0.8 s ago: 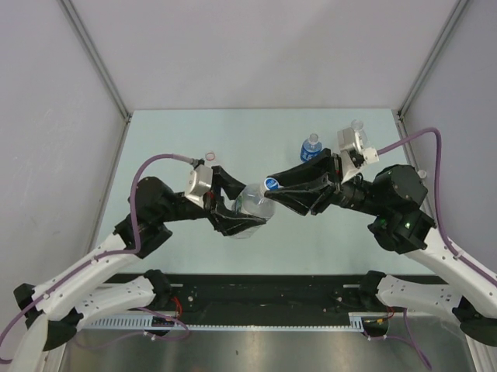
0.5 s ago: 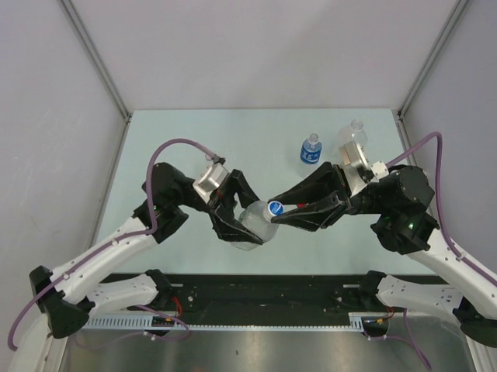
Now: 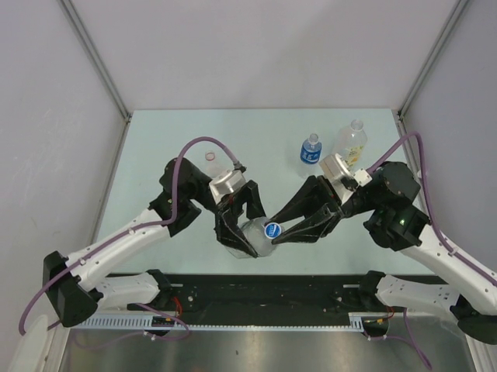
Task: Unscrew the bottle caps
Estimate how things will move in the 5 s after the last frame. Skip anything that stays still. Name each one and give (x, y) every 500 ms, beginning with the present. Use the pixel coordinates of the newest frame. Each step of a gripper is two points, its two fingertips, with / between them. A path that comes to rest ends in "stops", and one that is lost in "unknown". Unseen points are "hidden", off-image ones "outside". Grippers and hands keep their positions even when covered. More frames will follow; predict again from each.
clear water bottle with green and blue label: (253, 238) (253, 228) (238, 208) (223, 189) (218, 189) (215, 189) (215, 190) (216, 191) (218, 191) (230, 194) (240, 197)
blue and white bottle cap: (273, 230) (271, 212) hidden hidden hidden hidden hidden hidden hidden (271, 205) (271, 205)
robot's left gripper: (274, 235)/(258, 253) (278, 219)/(269, 237) (257, 190)/(265, 205) (227, 178)/(239, 192) (220, 176)/(233, 190) (219, 176)/(232, 190) (218, 177)/(231, 191) (219, 177)/(232, 192) (219, 179)/(233, 193) (235, 184)/(246, 199) (246, 187)/(255, 203)
robot's right gripper: (268, 239)/(263, 227) (270, 214)/(268, 203) (312, 153)/(319, 148) (284, 188)/(291, 186) (274, 203)/(281, 202) (273, 203)/(279, 202) (266, 200)/(273, 199) (264, 203)/(274, 201) (265, 194)/(281, 192) (274, 158)/(288, 152) (259, 182)/(270, 172)

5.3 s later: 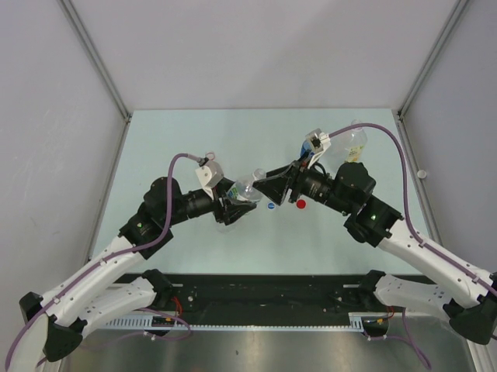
clear water bottle with green and blue label: (241, 197) (241, 197) (246, 194) (257, 174) (257, 161) (249, 160) (247, 165) stops
robot's left gripper: (247, 188)/(255, 204) (247, 189)/(256, 204) (242, 183)/(257, 206) (184, 163)/(212, 181) (174, 175)/(203, 189) (176, 178)/(205, 192) (177, 180)/(206, 194) (178, 181)/(207, 195) (178, 181)/(207, 195) (187, 180)/(215, 194) (195, 187)/(221, 196)
robot's right gripper: (254, 183)/(265, 174) (251, 178)/(260, 172) (254, 175)/(258, 172) (271, 152)/(278, 150) (258, 150)/(266, 147) (247, 147)/(254, 145) (243, 150)/(250, 148) (241, 154)/(254, 150) (244, 141)/(264, 136) (344, 107)/(367, 115) (349, 172)/(368, 178)

